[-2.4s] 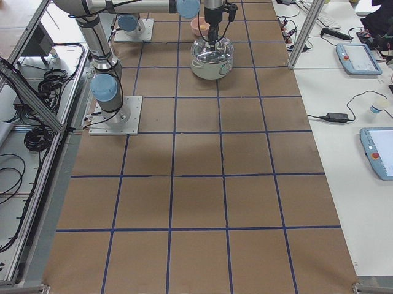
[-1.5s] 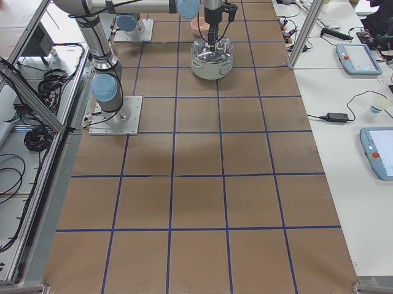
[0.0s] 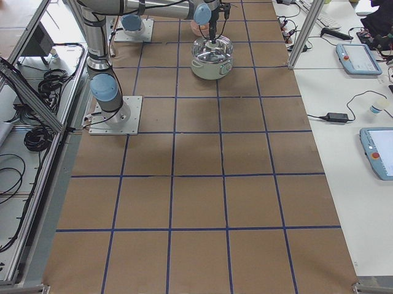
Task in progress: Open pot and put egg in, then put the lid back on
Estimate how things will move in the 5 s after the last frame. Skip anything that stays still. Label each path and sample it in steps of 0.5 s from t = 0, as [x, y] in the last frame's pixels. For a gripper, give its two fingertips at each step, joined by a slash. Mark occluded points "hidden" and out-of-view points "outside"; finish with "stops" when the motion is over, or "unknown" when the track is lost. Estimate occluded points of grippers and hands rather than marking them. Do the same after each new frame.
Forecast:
glass pot lid: [212, 48] [212, 48] [212, 49] [213, 50] [215, 51] [217, 53] [216, 55] [215, 58] stops
white and blue paper cup: [378, 106] [378, 106] [378, 106] [378, 106] [378, 106] [378, 106] [382, 105] [387, 104] [389, 103] hidden hidden
robot's left gripper: [200, 6]/[202, 14] [203, 13]/[205, 20] [202, 17]/[204, 24] [201, 17]/[204, 24] [200, 20]/[202, 27] [198, 24]/[201, 31] [198, 26]/[200, 32] [198, 28]/[200, 32] [200, 27]/[202, 31] [204, 21]/[205, 25] [209, 15]/[210, 18]
robot's right gripper: [215, 33]/[214, 43] [214, 36]/[213, 46] [214, 39]/[213, 46] [214, 38]/[214, 44] [216, 36]/[215, 42] [221, 44]/[219, 51] [224, 52]/[223, 59] [222, 53]/[221, 60] [217, 53]/[215, 59] [218, 51]/[216, 58] [218, 50]/[217, 56]

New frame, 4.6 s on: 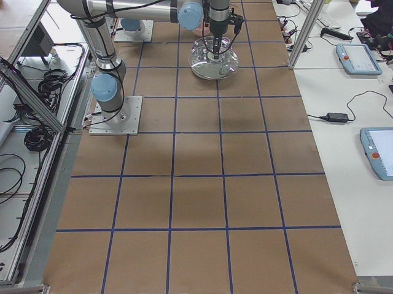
robot's left gripper: [205, 18]/[206, 22] [210, 15]/[211, 19] [213, 22]/[214, 25] [213, 35]/[213, 39] [212, 39]/[212, 44] [214, 32]/[213, 41] [212, 8]/[212, 17] outside outside outside outside

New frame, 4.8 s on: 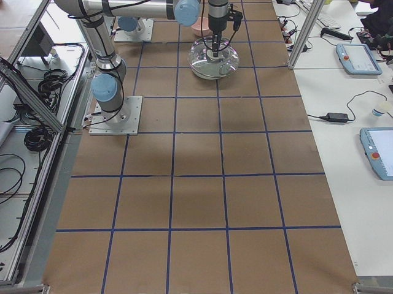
glass pot lid: [214, 59] [212, 55] [209, 52] [208, 48] [208, 43] [209, 44] [209, 45] [210, 45] stops
robot's right gripper: [217, 50]/[216, 57] [215, 49]/[214, 56] [214, 48]/[213, 54] [211, 36]/[210, 42] [210, 33]/[210, 39] [208, 37]/[208, 43] [210, 37]/[211, 42] stops

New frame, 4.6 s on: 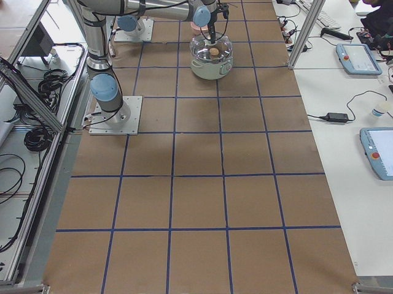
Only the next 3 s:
robot's right gripper: [211, 37]/[213, 43] [212, 37]/[213, 43] [213, 36]/[215, 43] [219, 35]/[220, 42] [226, 31]/[226, 42] [223, 32]/[220, 45] [222, 34]/[218, 47]

